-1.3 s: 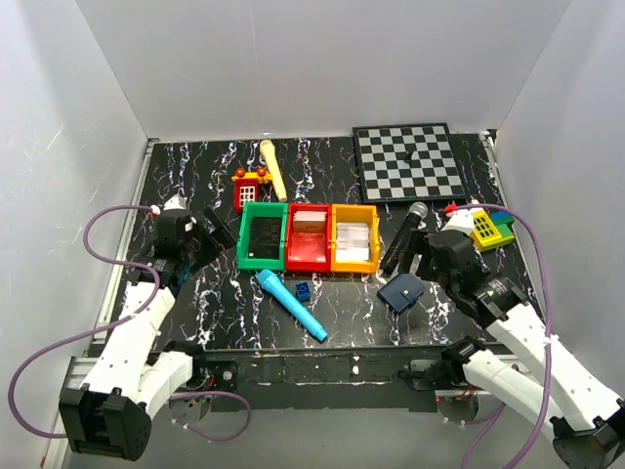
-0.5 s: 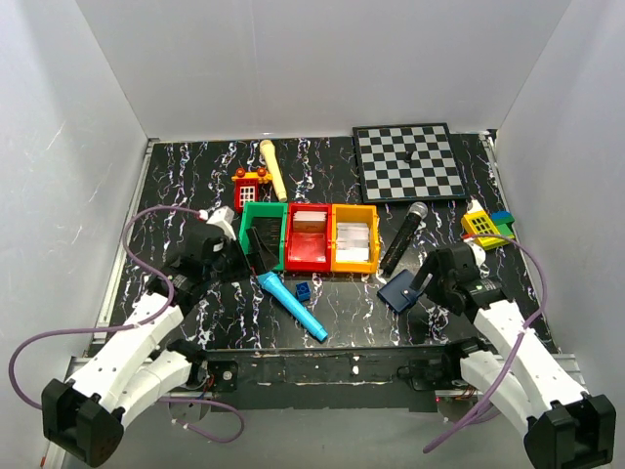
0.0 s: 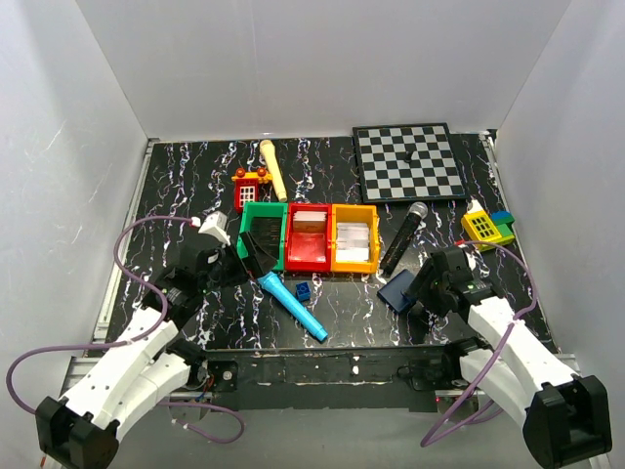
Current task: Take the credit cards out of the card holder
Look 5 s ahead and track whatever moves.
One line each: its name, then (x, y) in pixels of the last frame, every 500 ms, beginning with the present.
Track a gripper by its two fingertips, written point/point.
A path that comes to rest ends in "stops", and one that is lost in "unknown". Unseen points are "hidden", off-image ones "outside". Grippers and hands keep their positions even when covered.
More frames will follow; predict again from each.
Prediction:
navy blue card holder: (399, 291) (396, 294) (392, 297) (386, 299) (368, 302) (351, 305) stops
robot's left gripper: (250, 270)/(276, 262) (252, 273)/(277, 265) (253, 276)/(277, 267) (256, 280)/(279, 272) (264, 286)/(287, 280) (272, 292)/(296, 287) (297, 296)/(322, 295) (319, 300)/(340, 301) (323, 307)/(341, 309) stops
robot's right gripper: (407, 291)/(425, 304) (405, 293)/(416, 301) (402, 298)/(407, 302) (395, 307)/(401, 310) (372, 315)/(380, 316) (360, 308)/(372, 308) (363, 304)/(385, 305) (365, 312)/(384, 315) (361, 310)/(376, 313) (358, 308)/(373, 309) (356, 305)/(371, 305)

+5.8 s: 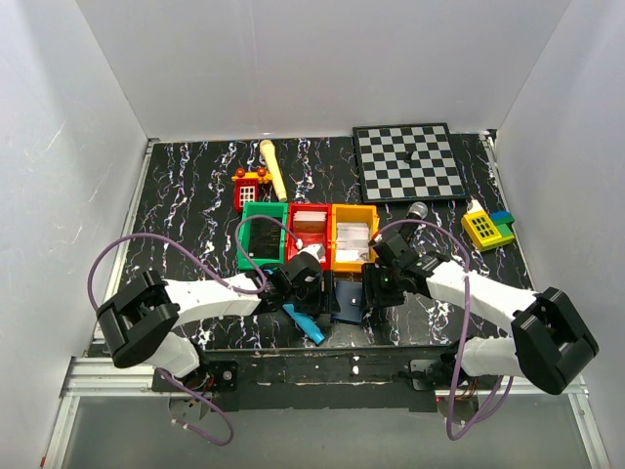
navy blue card holder: (348, 302) (349, 302) (349, 302) (349, 302) (349, 302) (349, 303) (350, 303) (354, 303) (357, 303) (347, 286) (335, 283)
robot's left gripper: (323, 308)/(339, 309) (325, 308)/(340, 309) (326, 310)/(338, 311) (331, 310)/(340, 310) (332, 310)/(339, 311) (327, 311)/(337, 311) (325, 300)/(337, 300) (324, 298)/(338, 299) (326, 287)/(341, 289) (300, 267)/(313, 270) (309, 276)/(318, 285)
robot's right gripper: (361, 306)/(377, 305) (360, 309)/(375, 310) (355, 309)/(368, 312) (354, 309)/(363, 312) (358, 310)/(359, 310) (358, 310)/(358, 310) (362, 309)/(362, 309) (364, 312)/(364, 312) (366, 307)/(366, 307) (357, 288)/(357, 288) (347, 292)/(347, 292)

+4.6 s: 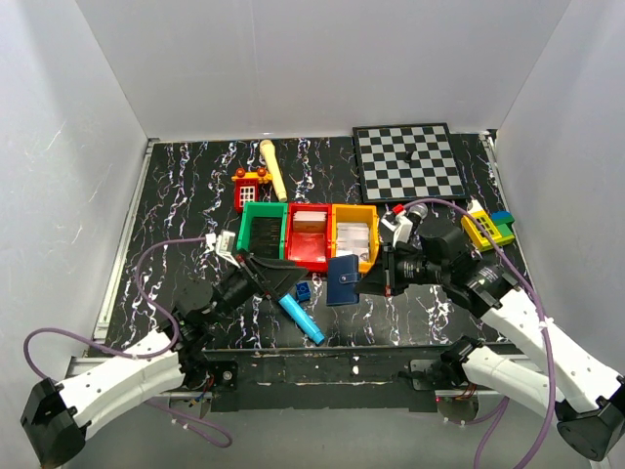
navy blue card holder: (343, 280) (332, 284) (327, 284) (322, 285) (321, 286) (320, 287) (319, 286) (320, 275) (324, 265) stops
robot's left gripper: (297, 263)/(307, 269) (311, 278)/(320, 288) (321, 275)/(322, 287) (319, 275)/(318, 285) (317, 276)/(316, 282) (316, 276)/(315, 282) (316, 278)/(316, 278) (314, 254)/(315, 254) (320, 249)/(321, 249) stops
robot's right gripper: (355, 288)/(355, 288) (346, 291)/(346, 291) (343, 291)/(343, 291) (343, 293)/(343, 293) (342, 294)/(342, 294) (342, 295)/(342, 295) (342, 296)/(343, 295) (353, 284)/(373, 270) (349, 262)/(381, 250) (335, 260)/(366, 249) (326, 264)/(355, 254)

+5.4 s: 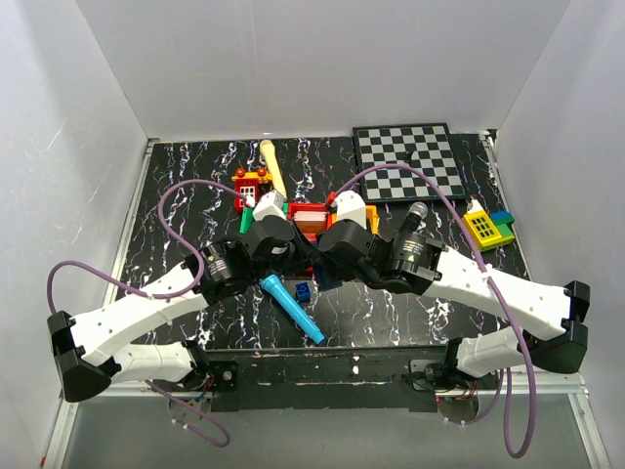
robot's right gripper: (326, 264)/(351, 256) (328, 265)/(345, 259) (327, 265)/(337, 262) (328, 265)/(329, 265) (329, 265)/(329, 265) (338, 267)/(338, 267) (332, 270)/(345, 264) (326, 270)/(340, 263) (328, 268)/(336, 264) (329, 267)/(332, 265) (330, 266)/(330, 266)

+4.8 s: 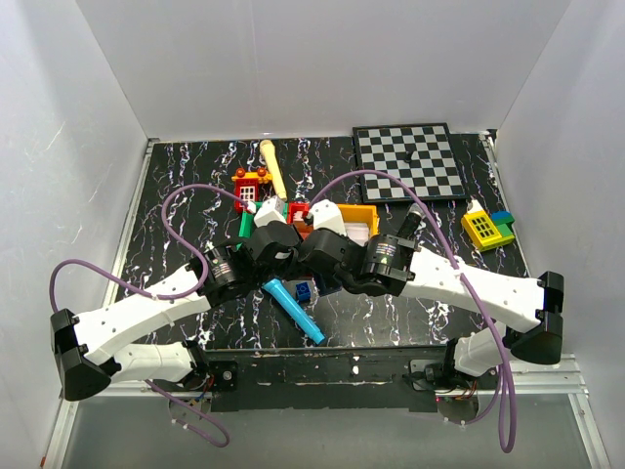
navy blue card holder: (324, 270) (324, 270) (324, 270) (323, 271) (323, 272) (323, 273) (323, 273) (323, 273) (320, 274) (312, 275) (311, 277)
robot's left gripper: (318, 261)/(320, 260) (317, 260)/(319, 259) (313, 258)/(315, 257) (315, 260)/(316, 259) (316, 263)/(318, 262) (316, 263)/(318, 262) (316, 263)/(318, 262) (316, 262)/(318, 262) (313, 262)/(315, 262) (303, 266)/(305, 266) (308, 266)/(309, 266)
robot's right gripper: (330, 267)/(330, 266) (331, 266)/(331, 266) (347, 264)/(347, 264) (332, 269)/(350, 260) (324, 270)/(341, 261) (325, 267)/(337, 261) (330, 266)/(332, 265) (332, 266)/(332, 266) (345, 264)/(345, 264) (346, 270)/(359, 264) (310, 294)/(320, 284)

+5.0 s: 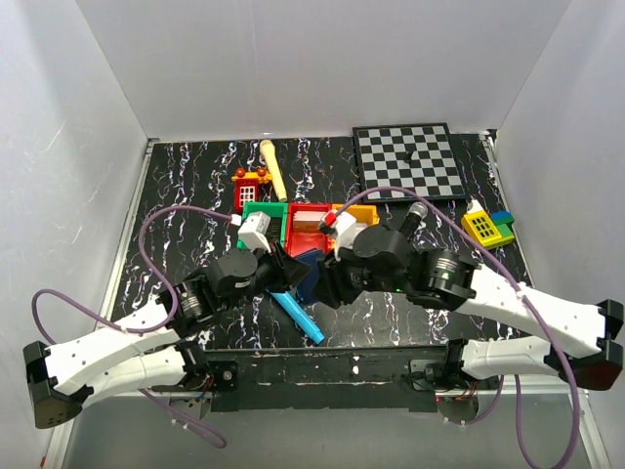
navy blue card holder: (311, 277) (312, 277) (318, 284) (320, 284) (322, 284) (324, 284) (320, 283) (318, 279) (317, 275) stops
robot's left gripper: (308, 266)/(309, 266) (309, 266)/(310, 266) (315, 273)/(316, 273) (320, 268)/(320, 269) (326, 273)/(325, 274) (321, 271)/(320, 272) (317, 271)/(316, 272) (314, 260)/(313, 261) stops
robot's right gripper: (310, 293)/(321, 284) (320, 281)/(330, 275) (331, 278)/(339, 272) (336, 280)/(342, 274) (344, 284)/(349, 275) (346, 282)/(352, 272) (348, 284)/(354, 273) (352, 287)/(357, 275) (344, 287)/(352, 275) (349, 292)/(358, 279) (342, 279)/(350, 268)

